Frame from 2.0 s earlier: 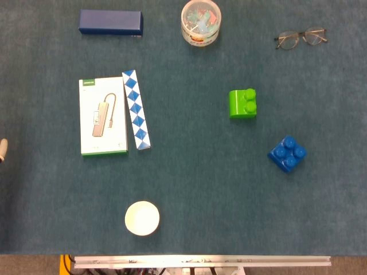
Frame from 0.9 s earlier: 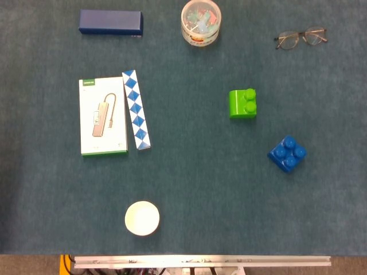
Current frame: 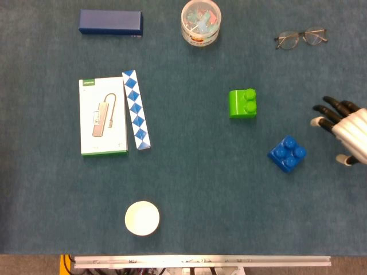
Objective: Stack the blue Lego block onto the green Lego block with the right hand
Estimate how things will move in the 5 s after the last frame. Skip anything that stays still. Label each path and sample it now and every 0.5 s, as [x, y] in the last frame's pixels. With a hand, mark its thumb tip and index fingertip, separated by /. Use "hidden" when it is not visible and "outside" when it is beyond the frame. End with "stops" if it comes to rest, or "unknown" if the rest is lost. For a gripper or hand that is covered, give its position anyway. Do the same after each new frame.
blue Lego block: [287, 154] [287, 154] [287, 154] [287, 154] [288, 155] [286, 148] [284, 127] [281, 111] [276, 103] [268, 101] [264, 96]
right robot hand: [338, 158]/[313, 123] [319, 159]/[288, 123] [304, 163]/[271, 129] [301, 164]/[270, 133] [300, 164]/[276, 140] [299, 158]/[277, 133] [296, 139]/[278, 108] [290, 125]/[279, 90] [282, 118]/[277, 83] [273, 116]/[269, 82] [268, 112]/[265, 78]

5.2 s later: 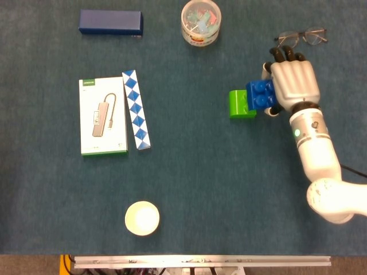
right robot hand: [267, 111]/[264, 77] [266, 110]/[264, 77] [265, 112]/[263, 79] [265, 112]/[264, 79] [264, 113]/[263, 80] [263, 113]/[262, 81] [263, 113]/[262, 81] [265, 114]/[263, 82] [264, 115]/[261, 83] [264, 115]/[260, 76] [266, 115]/[258, 59]

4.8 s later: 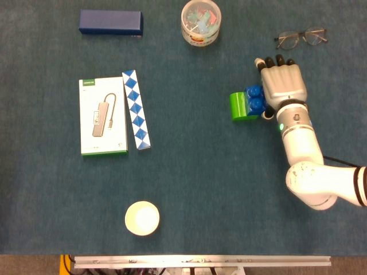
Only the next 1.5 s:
right robot hand: [264, 115]/[257, 61] [272, 115]/[260, 57] [319, 131]/[306, 77] [360, 147]/[353, 97]

